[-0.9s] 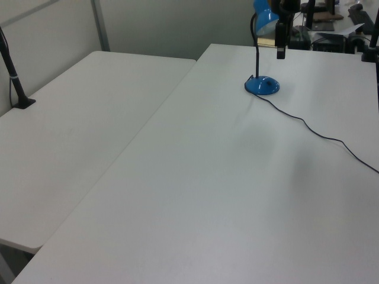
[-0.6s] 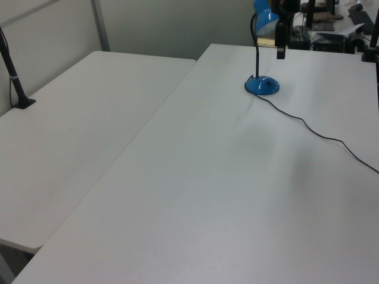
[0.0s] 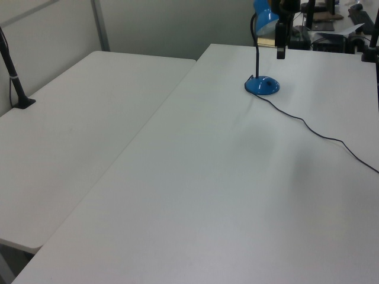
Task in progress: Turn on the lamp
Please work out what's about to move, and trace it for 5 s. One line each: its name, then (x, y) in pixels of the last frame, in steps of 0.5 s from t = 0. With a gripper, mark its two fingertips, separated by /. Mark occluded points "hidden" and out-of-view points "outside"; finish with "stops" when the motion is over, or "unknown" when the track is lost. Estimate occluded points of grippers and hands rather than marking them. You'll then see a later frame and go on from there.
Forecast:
gripper: (286, 46)/(281, 59) (286, 46)/(281, 59) (284, 55)/(283, 58) (283, 57)/(283, 57) (282, 54)/(282, 54) (286, 42)/(286, 42) (286, 48)/(286, 48) (285, 73)/(285, 73) (279, 85)/(278, 85) (271, 83)/(271, 84) (270, 80)/(270, 80)

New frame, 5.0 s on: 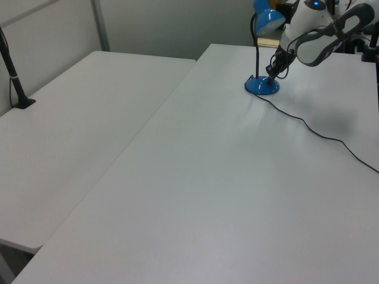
gripper: (270, 80)/(270, 80) (270, 79)/(269, 79) (268, 80)/(268, 80) (268, 80)/(268, 80) (267, 80)/(267, 80) (267, 77)/(266, 77) (265, 86)/(264, 86) (266, 88)/(265, 88) (280, 74)/(280, 74) (288, 61)/(287, 63) (290, 48)/(285, 59)

